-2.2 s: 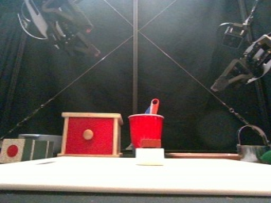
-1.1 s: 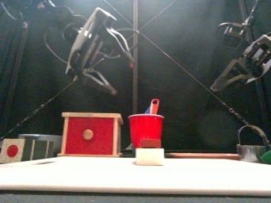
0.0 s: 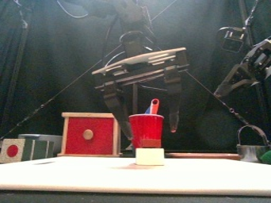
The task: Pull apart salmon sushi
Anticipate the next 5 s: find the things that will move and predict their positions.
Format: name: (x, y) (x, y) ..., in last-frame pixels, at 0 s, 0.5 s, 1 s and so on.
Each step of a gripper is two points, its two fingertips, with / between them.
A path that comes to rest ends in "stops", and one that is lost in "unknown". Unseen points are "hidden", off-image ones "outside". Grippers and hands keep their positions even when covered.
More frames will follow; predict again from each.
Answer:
red toy salmon slice: (150, 144) (151, 144) (151, 143) (151, 141) (150, 140) (149, 138) (157, 116) (161, 90) (155, 87) (157, 81) (150, 78)
white toy rice block: (150, 156) (150, 156) (151, 156) (150, 154) (150, 152) (150, 149) (160, 126) (168, 97) (164, 91) (165, 83) (157, 80)
robot's left gripper: (126, 125)/(163, 118) (125, 133)/(160, 129) (126, 136)/(159, 132) (128, 134)/(156, 132) (127, 132)/(155, 130) (127, 132)/(153, 130) (144, 101)/(165, 96) (150, 86)/(166, 71) (148, 90)/(156, 73) (148, 84)/(153, 64) (138, 83)/(143, 64)
robot's right gripper: (219, 89)/(219, 89) (223, 93)/(223, 93) (226, 96)/(226, 96) (226, 96)/(226, 96) (227, 98)/(227, 98) (228, 99)/(228, 99) (228, 99)/(228, 99) (224, 92)/(224, 93) (218, 82)/(218, 82) (213, 66)/(213, 66) (205, 57)/(203, 81)

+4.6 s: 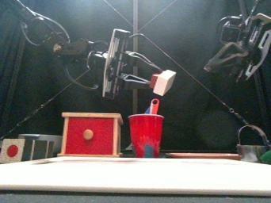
red toy salmon slice: (157, 81) (148, 77) (152, 76) (154, 70) (155, 64) (157, 57) (157, 59) (151, 62) (143, 71) (138, 83) (133, 94)
white toy rice block: (165, 83) (156, 79) (159, 78) (161, 72) (163, 66) (166, 61) (165, 60) (170, 57) (175, 58) (178, 63) (180, 68)
robot's left gripper: (147, 84)/(152, 65) (138, 81)/(143, 62) (141, 80)/(145, 60) (144, 71)/(147, 50) (145, 63)/(147, 40) (145, 63)/(147, 40) (145, 64)/(147, 41) (140, 68)/(141, 46) (132, 78)/(136, 56) (123, 92)/(130, 71) (122, 99)/(132, 78)
robot's right gripper: (212, 63)/(212, 64) (202, 60)/(202, 85) (184, 57)/(185, 83) (177, 50)/(176, 77) (168, 47)/(167, 74) (170, 46)/(169, 73) (170, 48)/(169, 70) (176, 45)/(173, 66) (185, 45)/(182, 67) (186, 51)/(183, 72) (188, 55)/(185, 76)

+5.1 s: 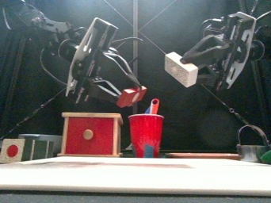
red toy salmon slice: (132, 97) (122, 99) (114, 108) (118, 141) (119, 150) (126, 156) (131, 160) stops
white toy rice block: (181, 70) (188, 73) (194, 79) (196, 94) (195, 102) (195, 105) (199, 113) (205, 126) (204, 138) (200, 148) (196, 159)
robot's left gripper: (122, 99)/(132, 78) (115, 92)/(124, 71) (102, 111)/(114, 93) (100, 140)/(119, 124) (107, 145)/(128, 127) (102, 145)/(130, 122) (105, 107)/(123, 83) (99, 80)/(106, 55) (91, 86)/(98, 62) (90, 87)/(97, 63) (94, 64)/(92, 37)
robot's right gripper: (188, 54)/(185, 76) (194, 47)/(190, 69) (202, 65)/(199, 85) (200, 78)/(200, 97) (200, 88)/(200, 106) (199, 89)/(200, 107) (198, 86)/(202, 106) (199, 86)/(211, 109) (191, 128)/(219, 154) (177, 102)/(203, 133) (191, 43)/(190, 75)

